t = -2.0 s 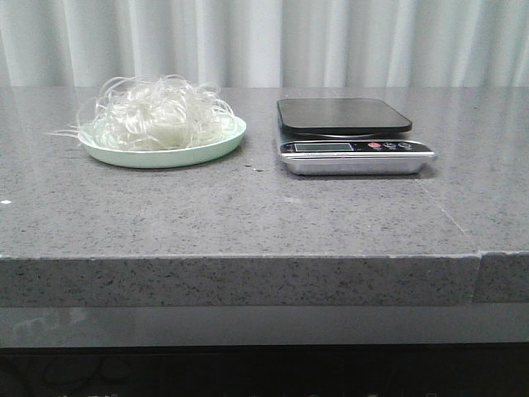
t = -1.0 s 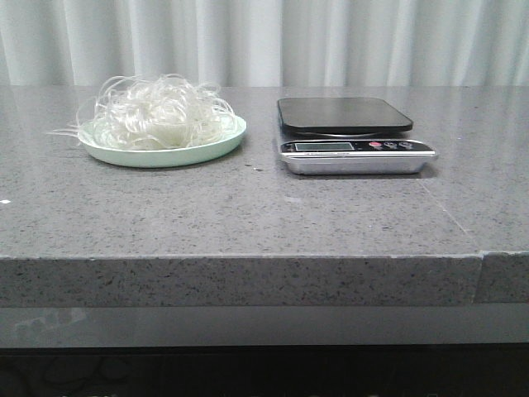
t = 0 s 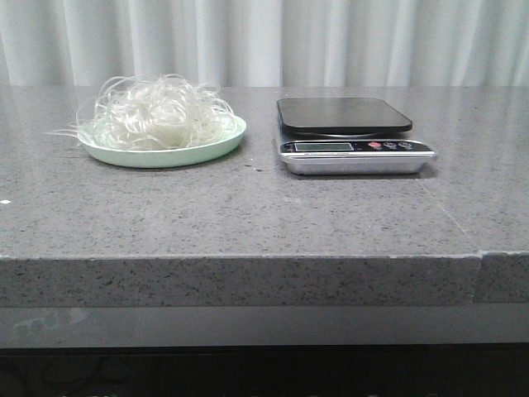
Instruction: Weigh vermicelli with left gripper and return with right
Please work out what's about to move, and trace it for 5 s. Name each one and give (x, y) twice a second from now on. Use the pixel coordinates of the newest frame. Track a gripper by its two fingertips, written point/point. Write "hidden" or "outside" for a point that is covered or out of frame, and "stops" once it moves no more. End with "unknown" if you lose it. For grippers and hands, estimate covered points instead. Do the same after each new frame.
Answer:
white vermicelli bundle: (160, 116) (160, 116) (160, 116) (160, 116) (160, 117) (160, 117) (145, 65) hidden (347, 4) (337, 22) (320, 53)
left gripper: outside outside outside outside (146, 94)/(98, 87) (149, 113)/(134, 113) (154, 30)/(140, 29) outside outside outside outside

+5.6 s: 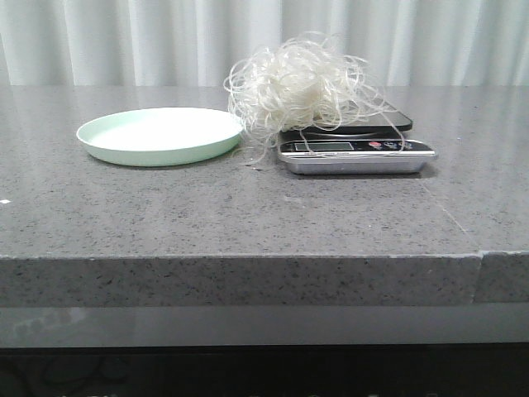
white vermicelli bundle: (299, 89) (299, 89) (299, 89) (299, 90) (299, 95) (293, 86) (264, 74) (215, 90) (169, 104) (174, 107) (180, 109)
right gripper: outside outside outside (314, 47)/(366, 39) (282, 88)/(320, 80) (284, 73)/(306, 69) (257, 40)/(275, 38) (205, 55)/(223, 54) (155, 70)/(173, 69) outside outside

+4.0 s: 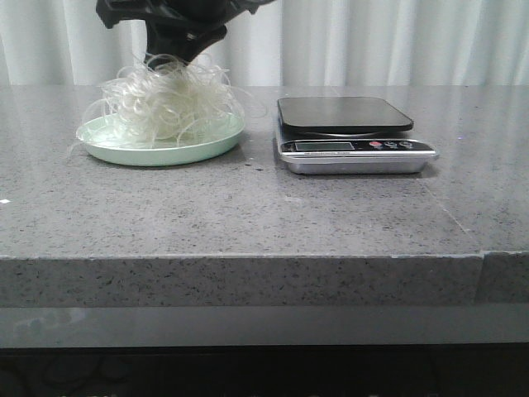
white vermicelli bundle: (169, 104) (174, 107) (179, 109) (184, 111) stops

